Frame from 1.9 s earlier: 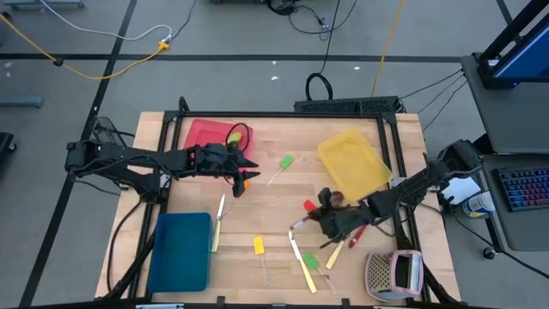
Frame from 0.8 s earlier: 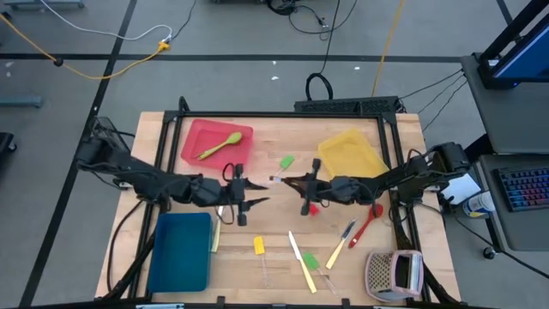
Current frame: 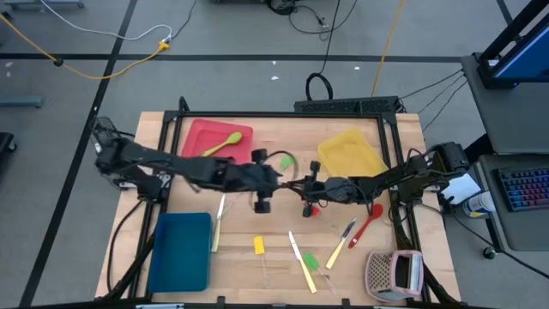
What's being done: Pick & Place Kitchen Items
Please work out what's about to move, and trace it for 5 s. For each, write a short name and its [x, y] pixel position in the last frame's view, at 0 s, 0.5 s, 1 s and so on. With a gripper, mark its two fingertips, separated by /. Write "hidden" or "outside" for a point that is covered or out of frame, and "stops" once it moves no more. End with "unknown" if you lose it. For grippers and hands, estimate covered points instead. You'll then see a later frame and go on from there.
brown spoon: [299, 186] hidden hidden hidden hidden hidden hidden hidden [276, 178] hidden hidden
robot's left gripper: [283, 175]/[283, 184] [291, 183]/[291, 191] [282, 178]/[283, 187] [287, 182]/[287, 187] [287, 184]/[288, 185] [286, 180]/[286, 189] [285, 180]/[285, 188] [285, 181]/[285, 184] [271, 175]/[271, 178] [241, 154]/[242, 157] [217, 140]/[218, 143]

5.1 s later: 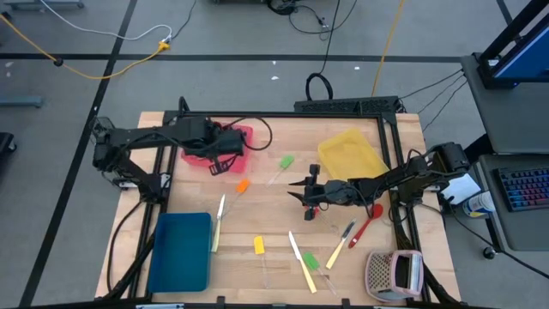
robot's left gripper: [213, 142]/[214, 145] [216, 148]/[217, 151] [207, 150]/[208, 153] [207, 146]/[208, 150] [216, 143]/[218, 147] [229, 143]/[231, 148] [245, 168]/[246, 173] [249, 180]/[251, 184] stops
robot's right gripper: [287, 190]/[288, 184] [288, 191]/[288, 184] [288, 191]/[288, 184] [288, 191]/[288, 184] [288, 191]/[289, 184] [292, 194]/[292, 185] [297, 206]/[297, 193] [318, 220]/[315, 208] stops

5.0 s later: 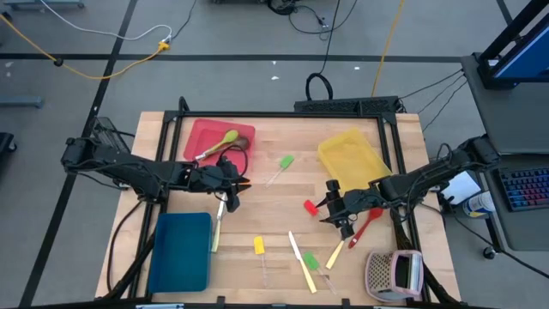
red spoon: [366, 226] [366, 226] [366, 226] [366, 226] hidden hidden [315, 217] [309, 205] [303, 190] stops
robot's left gripper: [250, 180]/[252, 185] [253, 179]/[254, 184] [254, 175]/[255, 180] [253, 169]/[255, 173] [253, 169]/[255, 173] [253, 169]/[255, 174] [253, 170]/[255, 174] [255, 174]/[256, 179] [265, 182]/[266, 186] [274, 180]/[275, 185] [277, 188]/[277, 193]
robot's right gripper: [318, 220]/[315, 207] [324, 234]/[318, 222] [356, 236]/[348, 226] [359, 242]/[352, 232] [358, 240]/[352, 231] [350, 238]/[349, 236] [314, 233]/[313, 230] [293, 195]/[293, 191] [287, 188]/[287, 185] [285, 197]/[285, 194] [285, 194]/[285, 191]

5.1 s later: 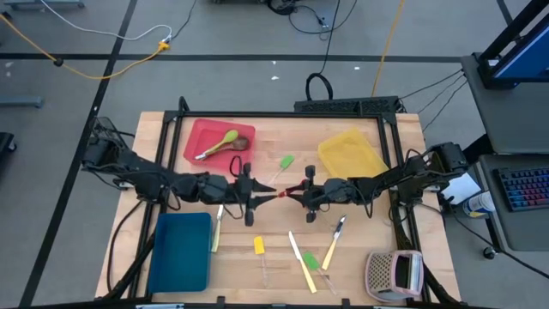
red spoon: [301, 189] [301, 189] [301, 189] [301, 189] [301, 189] [301, 189] [300, 188] [297, 189] [270, 172] [237, 156] [225, 148]
robot's left gripper: [277, 190]/[277, 195] [290, 198]/[291, 204] [288, 192]/[289, 198] [285, 189]/[286, 201] [286, 192]/[288, 202] [287, 190]/[287, 195] [286, 190]/[287, 195] [284, 191]/[284, 195] [268, 175]/[270, 180] [220, 147]/[223, 151] [229, 151]/[232, 155]
robot's right gripper: [285, 193]/[285, 190] [287, 195]/[287, 191] [287, 195]/[287, 191] [287, 194]/[287, 191] [287, 194]/[287, 191] [286, 194]/[286, 190] [286, 195]/[287, 190] [289, 191]/[289, 187] [290, 198]/[290, 193] [290, 201]/[290, 196] [289, 209]/[289, 205]

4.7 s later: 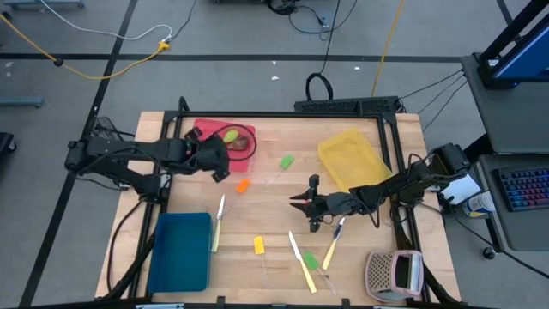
brown spoon: [223, 148] [227, 143] [228, 138] stops
red spoon: [225, 151] [226, 146] [226, 141] stops
green spoon: [219, 145] [222, 143] [222, 137] stops
pink tray: [220, 145] [225, 141] [225, 136] stops
robot's left gripper: [218, 146]/[221, 151] [223, 153]/[225, 157] [211, 147]/[214, 151] [209, 145]/[212, 149] [209, 140]/[215, 148] [239, 157]/[243, 161] [254, 175]/[255, 176] [261, 179]/[261, 179] [253, 198]/[253, 199] [240, 205]/[244, 211] [217, 205]/[222, 210]

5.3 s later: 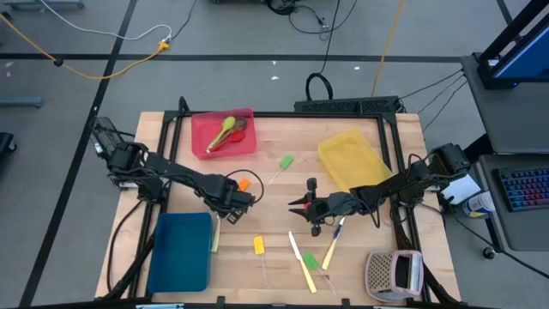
robot's left gripper: [214, 205]/[219, 210] [214, 206]/[219, 211] [216, 202]/[222, 207] [206, 201]/[211, 206] [203, 204]/[208, 209] [208, 208]/[213, 213] [217, 222]/[223, 226] [220, 231]/[226, 234] [214, 235]/[221, 237] stops

